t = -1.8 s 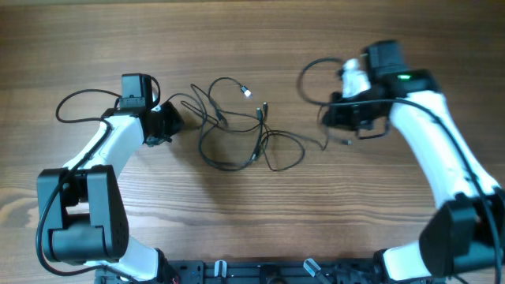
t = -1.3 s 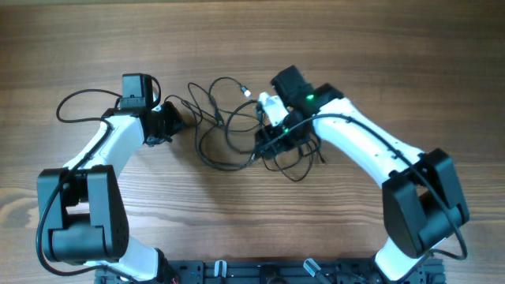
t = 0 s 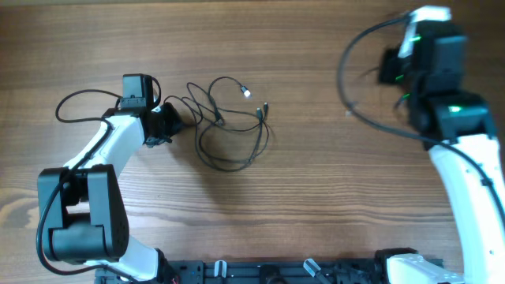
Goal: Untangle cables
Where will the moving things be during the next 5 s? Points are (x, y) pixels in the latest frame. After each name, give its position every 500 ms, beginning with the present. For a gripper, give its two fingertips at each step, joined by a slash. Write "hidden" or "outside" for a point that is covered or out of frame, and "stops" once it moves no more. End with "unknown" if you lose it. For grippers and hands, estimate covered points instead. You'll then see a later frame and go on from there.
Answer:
thin short black cable: (391, 90) (476, 131) stops
thick black cable: (225, 137) (225, 137) (225, 137) (227, 139) (239, 137) (250, 132) (249, 131) (247, 131) (255, 127) (278, 120) (300, 113)
black cable with silver USB plug: (222, 120) (222, 120) (222, 120) (225, 120) (241, 123) (256, 127) (251, 124) (245, 120) (241, 118) stops
robot's left gripper: (174, 128)/(178, 125) (176, 128)/(176, 128) (176, 128)/(176, 128) (185, 128)/(185, 128) (234, 137)/(237, 135) (275, 146)/(289, 147) (196, 151)/(228, 137) (189, 149)/(221, 132) (205, 139)/(231, 115) (225, 96)/(239, 68) (246, 91)/(247, 89)
robot's right gripper: (406, 45)/(407, 45) outside (488, 92)/outside (288, 95)/(315, 94) (265, 114)/(290, 113) (319, 112)/(345, 127) (262, 112)/(289, 109) (259, 109)/(268, 104) (268, 77)/(268, 76) (266, 100)/(266, 100) (258, 119)/(258, 119)

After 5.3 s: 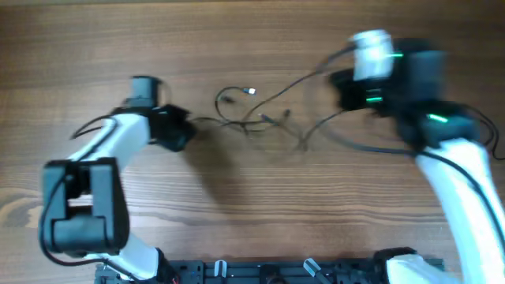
thick black cable: (314, 109) (418, 142) (426, 77) (455, 36) (453, 50) (454, 57) (446, 60) (436, 62) (431, 63) (429, 58) (436, 58)
black cable with silver USB plug: (238, 117) (213, 121) (245, 112) (256, 111) (261, 110) (287, 108) (298, 112) (304, 118) stops
robot's left gripper: (202, 130)/(202, 130) (155, 141)/(155, 141) (191, 136)/(191, 136) (208, 138)/(208, 138) (212, 137)/(212, 136) (234, 128)/(234, 128) (263, 139)/(264, 138) (278, 142)/(278, 142) (255, 154)/(256, 154) stops
robot's right gripper: (327, 79)/(327, 79) (443, 63)/(443, 64) outside outside (458, 8)/(462, 11) (383, 32)/(408, 51) (406, 58)/(433, 83) (363, 89)/(394, 109) (398, 62)/(417, 77) (401, 50)/(401, 50) outside

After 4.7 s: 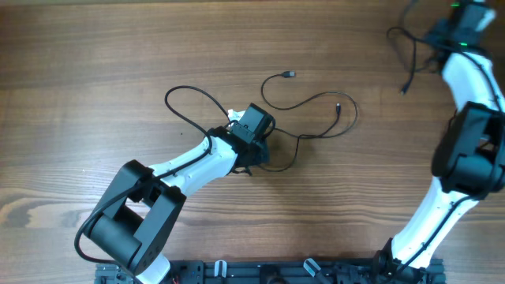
thick black cable: (428, 55) (441, 59) (451, 62) (454, 62) stops
black cable with silver USB plug: (305, 121) (305, 121) (305, 122) (304, 125) (295, 126) (284, 118) (294, 101) (316, 83) (338, 64) (347, 57) (347, 57)
robot's left gripper: (254, 154)/(256, 153) (254, 154)/(255, 154) (260, 145)/(261, 145) (210, 142)/(239, 123) (189, 143)/(218, 123) (131, 151)/(164, 124) (130, 159)/(164, 132) stops
robot's right gripper: (456, 31)/(456, 31) (489, 15)/outside (380, 60)/(406, 81) (302, 117)/(336, 130) (278, 126)/(301, 147) (273, 143)/(274, 143) (334, 23)/(335, 23) (372, 19)/(380, 18) outside (415, 76)/(476, 80) (407, 214)/(462, 217)

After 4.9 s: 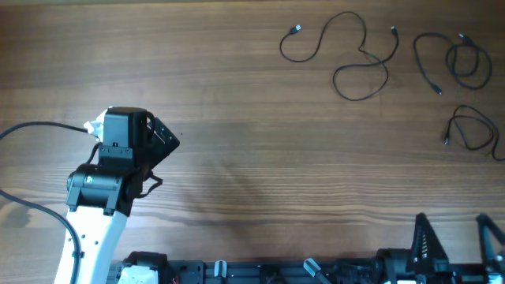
robot's left gripper: (131, 159)/(164, 132) (131, 159)/(164, 132) (131, 159)/(164, 132) (131, 159)/(164, 132) (131, 159)/(164, 132) (131, 159)/(164, 132) (131, 159)/(164, 132) (131, 159)/(164, 132) (131, 159)/(164, 132) (130, 165)/(159, 145) (136, 160)/(163, 147)
robot's right gripper: (420, 212)/(480, 214) (405, 205)/(460, 203) (388, 172)/(440, 158) (365, 143)/(404, 142) (360, 145)/(397, 146) (359, 146)/(396, 147) (362, 146)/(405, 142) stops

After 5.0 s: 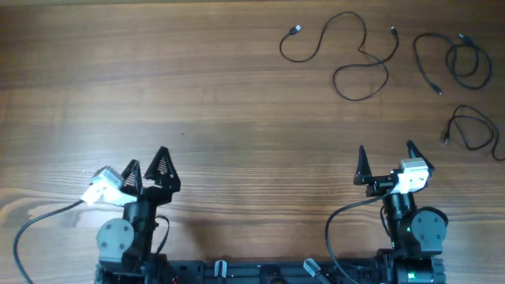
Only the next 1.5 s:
robot's left gripper: (136, 160)/(163, 147) (147, 152)/(183, 150) (153, 149)/(192, 154) (153, 149)/(192, 154)

